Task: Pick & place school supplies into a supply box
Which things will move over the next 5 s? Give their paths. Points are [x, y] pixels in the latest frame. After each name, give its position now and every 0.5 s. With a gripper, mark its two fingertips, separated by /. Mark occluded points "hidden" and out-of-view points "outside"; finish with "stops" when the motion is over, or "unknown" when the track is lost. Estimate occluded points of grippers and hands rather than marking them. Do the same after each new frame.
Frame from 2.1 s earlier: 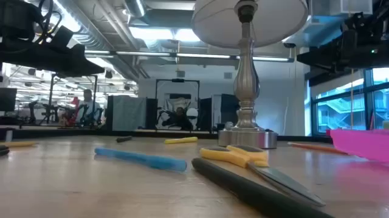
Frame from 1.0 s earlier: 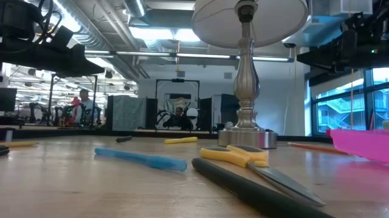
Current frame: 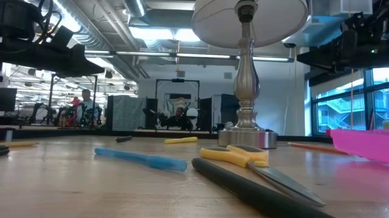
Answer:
robot's right gripper: [299, 59]/[299, 60] [299, 59]/[299, 60] [299, 59]/[299, 60] [299, 59]/[299, 60] [299, 59]/[299, 60] [306, 38]/[304, 40] [317, 76]/[319, 78] [350, 95]/[353, 95] [356, 101]/[357, 101] [381, 100]/[385, 100] [371, 102]/[380, 100]

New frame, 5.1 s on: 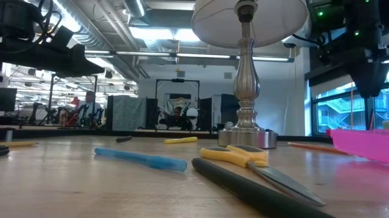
robot's right gripper: [370, 102]/[380, 100] [372, 110]/[383, 108] [380, 111]/outside [384, 112]/outside outside outside outside [387, 130]/outside [358, 136]/[376, 133] [361, 134]/[383, 131] [356, 136]/[380, 133]

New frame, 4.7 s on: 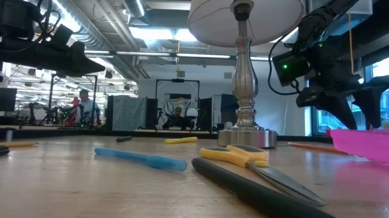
robot's right gripper: [358, 135]/[381, 132] [356, 136]/[381, 132] [372, 134]/outside [362, 132]/[388, 127] [356, 142]/[385, 141] [359, 148]/outside [349, 148]/[377, 148] [353, 148]/[382, 149] [356, 155]/[386, 156] [356, 159]/[386, 161] [361, 160]/outside

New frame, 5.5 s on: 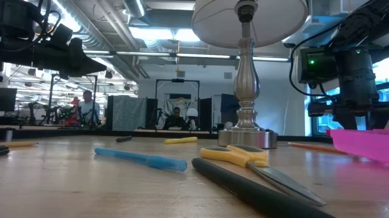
yellow highlighter: hidden hidden hidden hidden [358, 100] [358, 80] [359, 59] hidden hidden hidden hidden
robot's right gripper: [369, 160]/[382, 161] [374, 160]/[382, 161] [376, 148]/[384, 148] [355, 125]/[362, 126] [345, 101]/[351, 103] [350, 69]/[353, 74] outside outside outside outside outside

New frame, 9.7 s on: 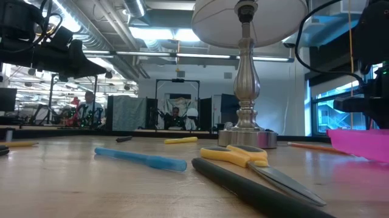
robot's right gripper: outside outside outside [365, 124]/[369, 124] [354, 83]/[357, 85] outside outside outside outside outside outside

